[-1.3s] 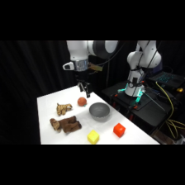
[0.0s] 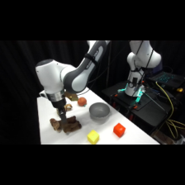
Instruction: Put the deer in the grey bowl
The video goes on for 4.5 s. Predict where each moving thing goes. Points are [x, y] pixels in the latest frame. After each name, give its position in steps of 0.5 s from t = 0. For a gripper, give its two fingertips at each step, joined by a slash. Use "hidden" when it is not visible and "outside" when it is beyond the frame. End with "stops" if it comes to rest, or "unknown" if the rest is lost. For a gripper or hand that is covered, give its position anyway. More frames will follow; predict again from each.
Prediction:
brown plush deer: [66, 125] [65, 124] [65, 123] [63, 119] [62, 104] [78, 99] [92, 98] [94, 103] [94, 106] [94, 108]
black robot gripper: [65, 124]/[62, 116] [65, 126]/[63, 120] [65, 129]/[64, 124] [61, 122]/[61, 119] [63, 106]/[62, 103] [82, 100]/[80, 98] [96, 99]/[95, 97] [99, 104]/[97, 101] [99, 104]/[96, 100] [98, 96]/[94, 91]

